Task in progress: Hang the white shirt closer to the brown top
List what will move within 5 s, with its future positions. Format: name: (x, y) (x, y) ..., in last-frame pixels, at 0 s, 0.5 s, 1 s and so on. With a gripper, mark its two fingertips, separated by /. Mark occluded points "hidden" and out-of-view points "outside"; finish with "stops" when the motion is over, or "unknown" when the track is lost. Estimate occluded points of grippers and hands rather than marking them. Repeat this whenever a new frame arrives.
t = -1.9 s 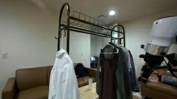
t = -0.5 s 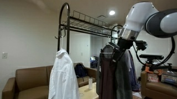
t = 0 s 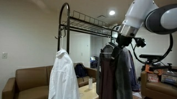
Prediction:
white shirt on hanger: (64, 77) (64, 77) (64, 77) (64, 77) (64, 77) (64, 77) (62, 77) (60, 76) (58, 75) (60, 74) (61, 79)
gripper: (116, 58)/(111, 62) (110, 50)/(105, 53) (88, 42)/(82, 44) (85, 43)/(79, 46) (75, 43)/(67, 45) (71, 50)/(61, 51) (65, 57)/(56, 58) (64, 57)/(60, 57) (64, 55)/(62, 55) (64, 47)/(62, 47) (60, 59)/(59, 59)

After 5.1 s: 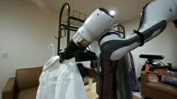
white shirt on hanger: (61, 80) (79, 83) (89, 80) (104, 74) (105, 73) (101, 71) (99, 68) (102, 68) (96, 69) (91, 68) (87, 70)
gripper: (62, 61)/(60, 61) (81, 68)/(80, 68) (91, 62)/(90, 62) (99, 49)/(98, 49) (99, 49)/(98, 49) (98, 36)/(97, 36) (96, 34)/(95, 33) (97, 32)/(96, 32) (93, 35)/(92, 35) (90, 34)/(89, 34) (90, 34)/(88, 33)

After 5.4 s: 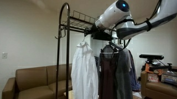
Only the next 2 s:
white shirt on hanger: (84, 71) (86, 71) (88, 71) (87, 71) (85, 71)
gripper: (91, 36)/(85, 35) (100, 41)/(91, 41) (109, 46)/(103, 47) (118, 53)/(113, 56) (136, 66)/(136, 71)

